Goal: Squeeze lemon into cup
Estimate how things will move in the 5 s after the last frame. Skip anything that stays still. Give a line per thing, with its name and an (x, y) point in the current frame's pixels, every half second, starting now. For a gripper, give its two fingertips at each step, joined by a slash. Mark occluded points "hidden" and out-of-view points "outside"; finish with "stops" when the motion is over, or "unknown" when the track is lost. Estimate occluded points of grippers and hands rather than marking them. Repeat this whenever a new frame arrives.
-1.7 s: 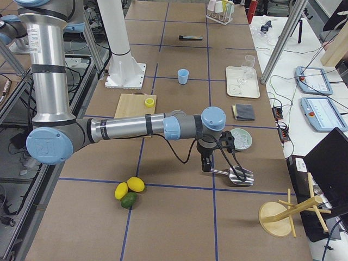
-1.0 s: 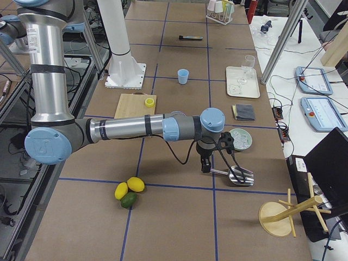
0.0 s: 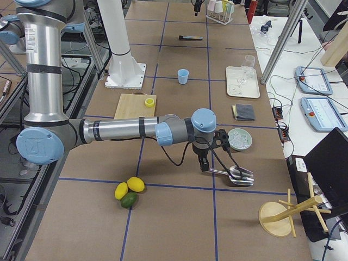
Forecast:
robot's left gripper: (198, 10)/(195, 15) (195, 20)/(193, 24) (195, 20)/(193, 24) stops
robot's right gripper: (199, 151)/(203, 168) (197, 149)/(201, 167) (191, 126)/(192, 142) (177, 105)/(176, 119) (161, 96)/(159, 108) (153, 96)/(151, 107) (150, 96)/(149, 106) (150, 96)/(148, 106) (150, 98)/(148, 108) (150, 100)/(148, 107) (151, 100)/(150, 104)

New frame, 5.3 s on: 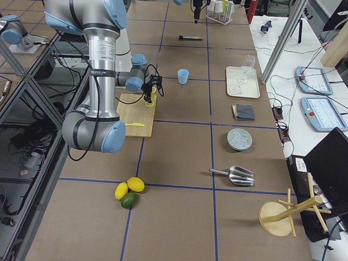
yellow lemon slice: (152, 97) (153, 94) (156, 84) (161, 76) (170, 70) (178, 65) hidden hidden hidden hidden hidden
yellow lemon slice: (152, 98) (153, 95) (152, 91) stops
robot's left gripper: (197, 18)/(195, 22) (197, 18)/(195, 22) (197, 18)/(195, 22) (197, 18)/(195, 22) (197, 18)/(195, 22) (197, 18)/(195, 22) (197, 18)/(195, 22) (197, 18)/(195, 22) (197, 18)/(196, 22) (198, 19)/(197, 24) (198, 27)/(198, 32)
robot's right gripper: (151, 99)/(150, 103) (152, 97)/(151, 101) (155, 85)/(154, 89) (158, 79)/(157, 83) (164, 75)/(164, 79) (177, 66)/(175, 70) (184, 63)/(183, 68) (185, 66)/(184, 72) (185, 65)/(182, 74) (188, 65)/(185, 76) (196, 78)/(193, 90)

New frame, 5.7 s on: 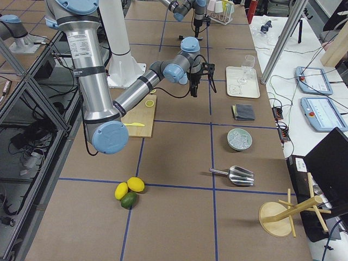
robot's left gripper: (195, 34)/(195, 39) (195, 37)/(194, 39) (196, 36)/(196, 37) (200, 32)/(200, 34) (199, 36)/(198, 37) (197, 40)/(196, 40) (199, 41)/(197, 42) (199, 49)/(198, 50) (198, 54)/(196, 56) (196, 56)/(194, 57) (194, 58)/(192, 60)
robot's right gripper: (198, 84)/(195, 97) (198, 84)/(195, 97) (198, 84)/(195, 97) (199, 85)/(197, 98) (200, 90)/(197, 103) (202, 95)/(199, 107) stops

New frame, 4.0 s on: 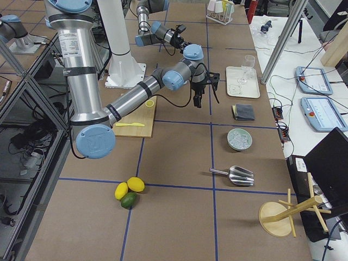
steel muddler with black tip: hidden hidden hidden hidden hidden hidden (194, 41) (200, 32) (201, 32) (201, 31) (195, 32)
robot's left gripper: (198, 54)/(197, 56) (196, 55)/(194, 57) (194, 58)/(192, 60) (193, 61)/(192, 63) (193, 62)/(191, 64) (193, 55)/(191, 57) (197, 36)/(195, 38) (204, 31)/(202, 33) (209, 30)/(208, 32) (208, 27)/(206, 29) (196, 31)/(195, 33)

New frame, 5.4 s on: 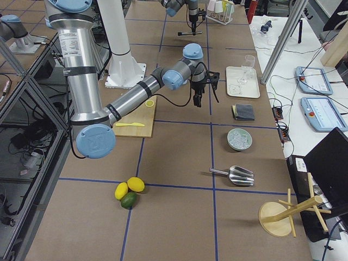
robot's left gripper: (194, 33)/(194, 34) (198, 34)/(197, 36) (199, 35)/(199, 37) (199, 35)/(199, 37) (199, 34)/(199, 38) (204, 24)/(203, 29) (207, 4)/(204, 9) outside outside stops
robot's right gripper: (202, 94)/(199, 107) (202, 94)/(199, 107) (202, 94)/(199, 107) (202, 94)/(199, 107) (202, 94)/(199, 107) (203, 94)/(199, 106) (202, 99)/(200, 112) (200, 114)/(200, 128) (198, 127)/(198, 143) (194, 137)/(196, 154) (193, 138)/(194, 155)

